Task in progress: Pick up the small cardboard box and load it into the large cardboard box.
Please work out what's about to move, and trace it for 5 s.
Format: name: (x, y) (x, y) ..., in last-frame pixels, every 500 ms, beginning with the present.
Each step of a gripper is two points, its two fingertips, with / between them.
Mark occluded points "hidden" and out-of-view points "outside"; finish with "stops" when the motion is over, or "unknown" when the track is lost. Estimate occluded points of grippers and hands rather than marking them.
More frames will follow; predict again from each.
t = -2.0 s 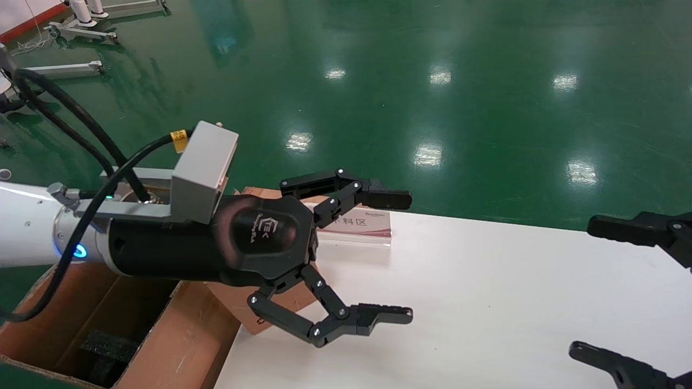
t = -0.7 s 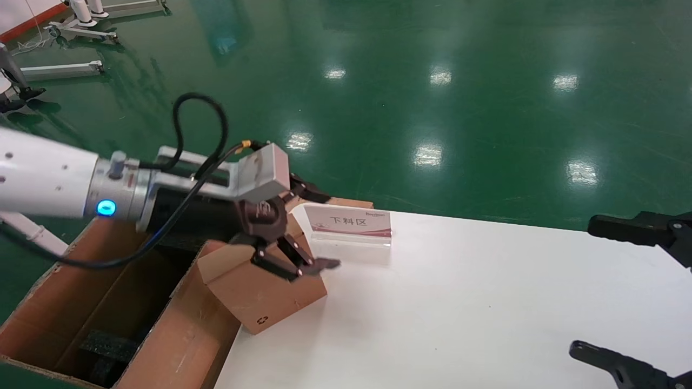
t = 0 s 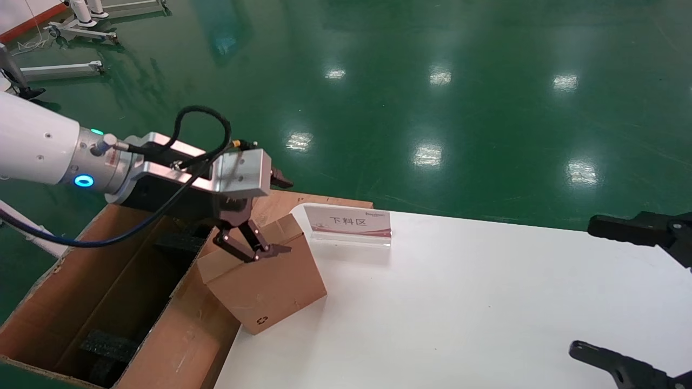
small cardboard box: (263, 273) (263, 273) (263, 273) (263, 273) (263, 273) (264, 275) (268, 235) (272, 185) (220, 103) (92, 132) (84, 219)
robot's left gripper: (289, 248)/(293, 198) (278, 263)/(281, 216) (268, 273)/(268, 228) (261, 279)/(261, 236) (262, 278)/(262, 236) (264, 273)/(264, 242) (266, 266)/(266, 251) (268, 237)/(267, 224) (221, 108)/(215, 94) (108, 127)/(100, 115) (89, 204)/(82, 195)
robot's right gripper: (577, 354)/(589, 224) (577, 354)/(589, 224) (577, 354)/(589, 224) (577, 354)/(589, 224) (576, 352)/(588, 224) (567, 337)/(578, 231) (555, 304)/(561, 251) (552, 286)/(555, 266) (553, 298)/(559, 256) (562, 326)/(572, 237) (574, 349)/(586, 226)

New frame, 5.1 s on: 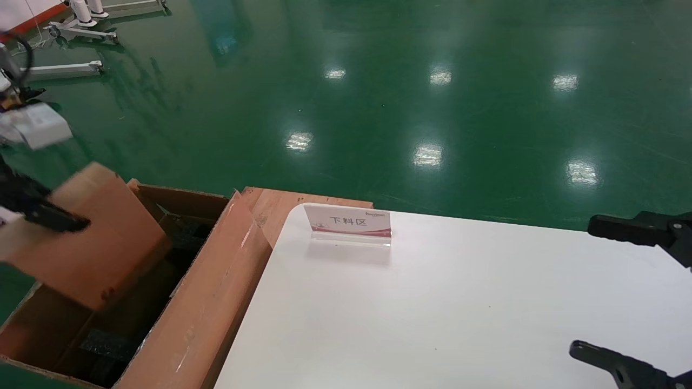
small cardboard box: (82, 237) (88, 247) (95, 258) (99, 266) (96, 266) (96, 269) (98, 269) (97, 271) (92, 278) (93, 283) (96, 284)
robot's left gripper: (93, 215)/(86, 206) (102, 235)/(94, 227) (103, 242)/(96, 235) (104, 246)/(96, 239) (107, 246)/(101, 241) (103, 253)/(97, 248) (105, 248)/(98, 244) (101, 252)/(95, 248) (98, 266)/(91, 262) (99, 276)/(93, 272) (100, 277)/(90, 271)

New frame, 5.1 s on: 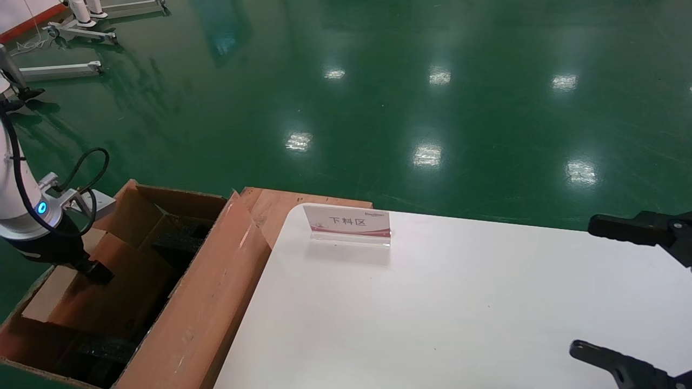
small cardboard box: (96, 284) (132, 299) (149, 307) stops
robot's left gripper: (101, 277)/(89, 270) (111, 275)/(86, 260) (165, 227)/(139, 204) (205, 200)/(179, 171) (266, 217)/(248, 181) (332, 249)/(322, 202) (387, 287)/(384, 219) (405, 317)/(407, 219) stops

